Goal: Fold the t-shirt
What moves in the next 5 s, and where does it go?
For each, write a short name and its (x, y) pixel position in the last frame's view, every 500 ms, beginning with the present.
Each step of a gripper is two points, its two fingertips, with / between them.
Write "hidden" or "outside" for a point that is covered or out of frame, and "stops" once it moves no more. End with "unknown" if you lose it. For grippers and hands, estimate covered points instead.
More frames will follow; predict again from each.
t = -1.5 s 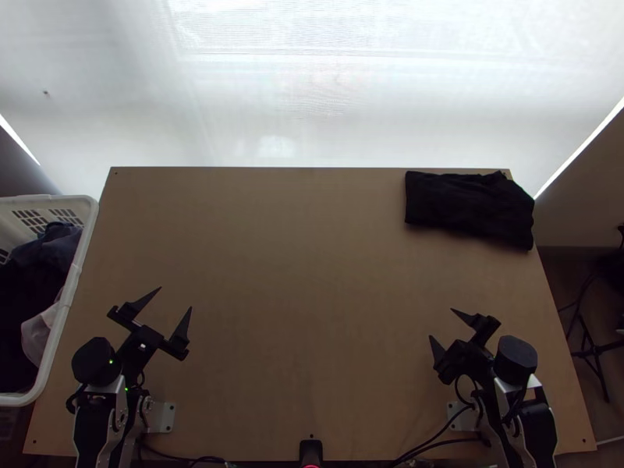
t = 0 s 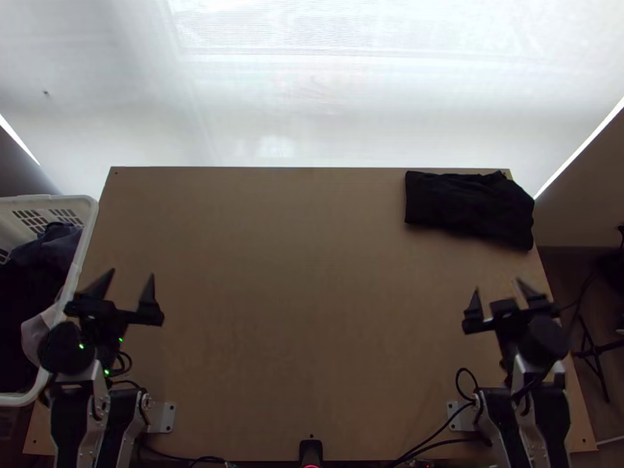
grey t-shirt: (37, 333) (37, 333) (37, 333) (37, 333) (36, 332) (34, 331) (27, 326) (18, 273) (111, 202) (191, 267) (220, 308)
robot's left gripper: (120, 271)/(160, 278) (49, 210)/(88, 190) outside/(20, 236) outside/(11, 313) (12, 343)/(42, 329) (31, 331)/(39, 327) (12, 310)/(12, 310) outside outside (100, 151)/(100, 151) (173, 203)/(173, 203)
robot's right gripper: (471, 290)/(514, 279) (526, 176)/(576, 184) (449, 172)/(494, 143) (433, 187)/(470, 153) (435, 191)/(473, 157) (440, 191)/(479, 157) (443, 189)/(483, 157) (446, 192)/(486, 161) (452, 206)/(492, 178) (458, 208)/(499, 181) (465, 208)/(509, 180)

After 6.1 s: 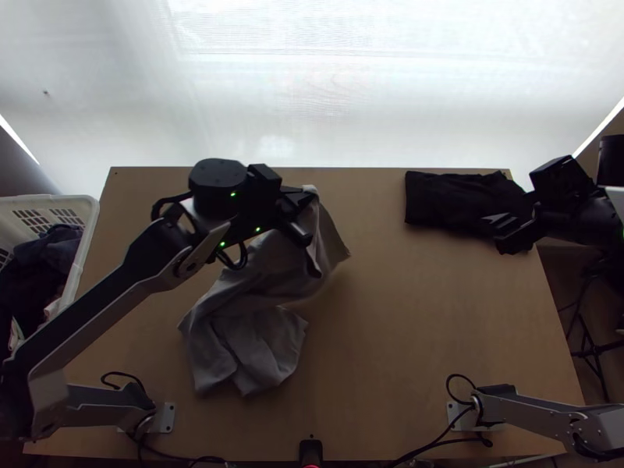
grey t-shirt: (261, 298) (242, 281) (213, 283) (216, 290) (216, 290) (216, 290) (216, 290) (216, 290) (216, 290) (216, 288) (227, 284)
robot's left gripper: (315, 195)/(315, 195) (231, 133)/(231, 133) (105, 168)/(106, 168) (89, 204)/(125, 205) (94, 220)/(133, 230) (90, 226)/(130, 237) (89, 224)/(128, 234) (80, 222)/(121, 233) (71, 224)/(112, 234) (63, 221)/(106, 232) (69, 224)/(110, 236)
robot's right gripper: (477, 222)/(520, 196) (486, 223)/(530, 197) (482, 222)/(525, 195) (415, 248)/(445, 210) (330, 347)/(325, 302) (283, 370)/(270, 329) (268, 394)/(252, 354) (276, 390)/(262, 354) (273, 363)/(264, 330) (273, 346)/(272, 341) (278, 277)/(278, 276)

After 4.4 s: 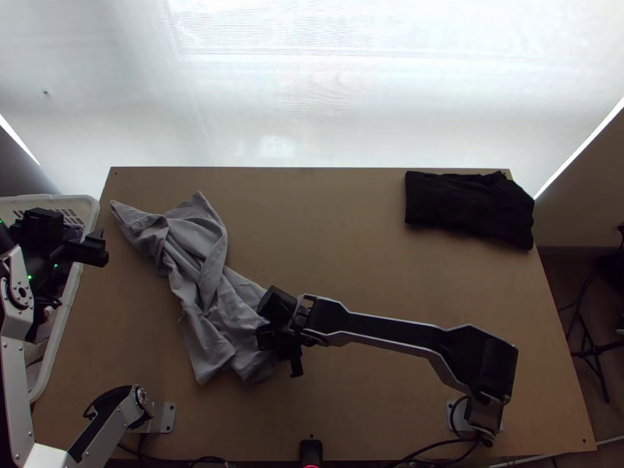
grey t-shirt: (216, 290) (216, 284) (267, 287) (268, 289) (268, 291) (268, 292) (268, 292) (270, 291) (294, 250) (313, 234) (331, 262)
robot's left gripper: (64, 221)/(107, 232) (66, 224)/(107, 235) (92, 223)/(129, 235) (172, 206)/(195, 220) (216, 191)/(234, 198) (217, 194)/(235, 201) (221, 197)/(229, 200) (222, 204)/(222, 204) (133, 147)/(133, 147) (46, 141)/(46, 141) (4, 148)/(4, 148)
robot's right gripper: (273, 349)/(270, 336) (269, 297)/(269, 296) (336, 243)/(336, 242) (342, 256)/(343, 255) (345, 262)/(345, 261) (349, 267)/(350, 266) (350, 268)/(351, 267) (353, 257)/(354, 256) (442, 200)/(443, 199) (514, 155)/(515, 155) (596, 145)/(598, 144)

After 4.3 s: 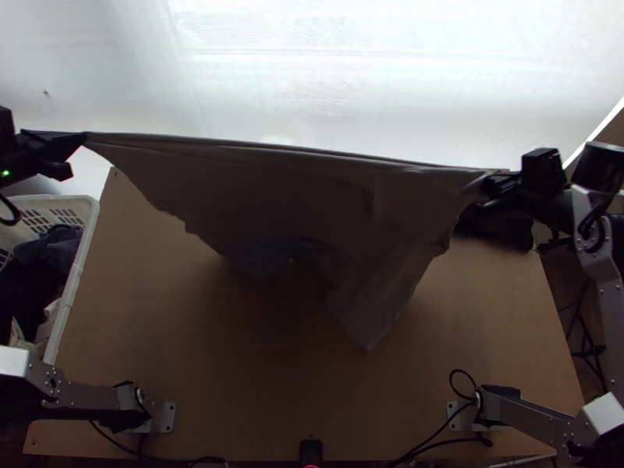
grey t-shirt: (306, 222) (324, 251) (341, 279) (359, 308) (375, 304) (356, 349) (375, 334) (392, 323) (395, 331) (370, 345) (344, 360)
robot's left gripper: (73, 139)/(73, 139) (18, 143)/(18, 143) (6, 173)/(6, 173) (97, 190)/(97, 190) (103, 224)/(103, 224) (33, 255)/(33, 255) (92, 275)/(92, 275) (120, 318)/(120, 318) (161, 352)/(161, 352) (142, 419)/(142, 419) (206, 326)/(206, 326)
robot's right gripper: (485, 174)/(486, 174) (559, 137)/(561, 136) outside outside (593, 278)/(595, 277) (616, 287)/(618, 285) (561, 271)/(563, 269) (547, 246)/(548, 244) (523, 240)/(524, 238) (510, 361)/(510, 358) (434, 299)/(434, 297)

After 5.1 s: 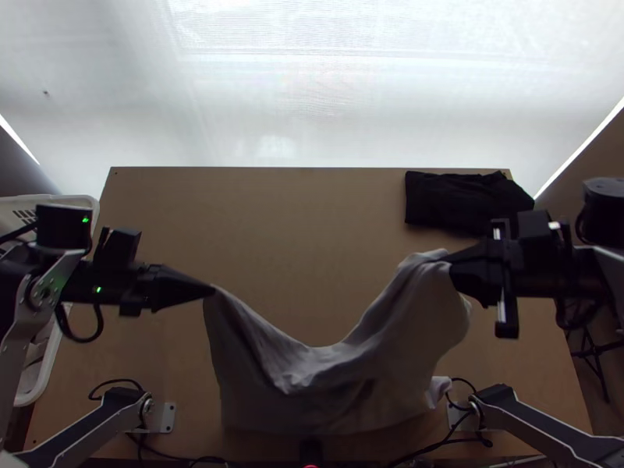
grey t-shirt: (339, 363) (327, 328) (315, 294) (309, 263) (310, 239) (328, 281) (352, 339) (343, 345) (314, 316) (302, 302) (301, 298)
robot's left gripper: (214, 293)/(214, 293) (187, 223)/(187, 223) (179, 215)/(179, 215) (178, 176)/(178, 176) (178, 171)/(178, 171) (110, 96)/(110, 96) (55, 184)/(55, 184) (97, 168)/(97, 168) (184, 218)/(184, 218) (203, 224)/(203, 224) (166, 199)/(180, 196)
robot's right gripper: (418, 272)/(418, 271) (400, 220)/(401, 220) (393, 198)/(393, 198) (402, 162)/(403, 162) (405, 153)/(406, 153) (503, 47)/(504, 47) outside (509, 174)/(510, 173) (414, 236)/(415, 235) (403, 208)/(404, 208) (396, 171)/(406, 166)

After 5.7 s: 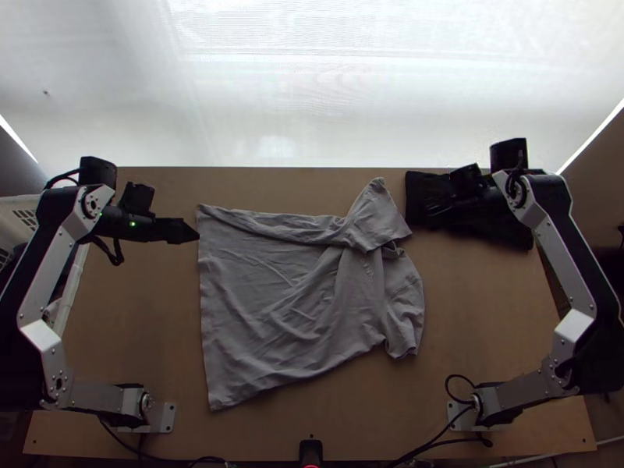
robot's left gripper: (176, 240)/(199, 240) (173, 296)/(194, 301) (166, 304)/(188, 311) (160, 300)/(184, 307) (158, 297)/(182, 305) (168, 321)/(190, 328) (190, 355)/(207, 366) (171, 366)/(193, 376) (177, 377)/(192, 399) (201, 378)/(206, 407) (211, 389)/(211, 420)
robot's right gripper: (408, 222)/(432, 213) (438, 283)/(454, 284) (432, 307)/(443, 308) (416, 306)/(428, 305) (411, 305)/(417, 304) (418, 302)/(418, 302) stops

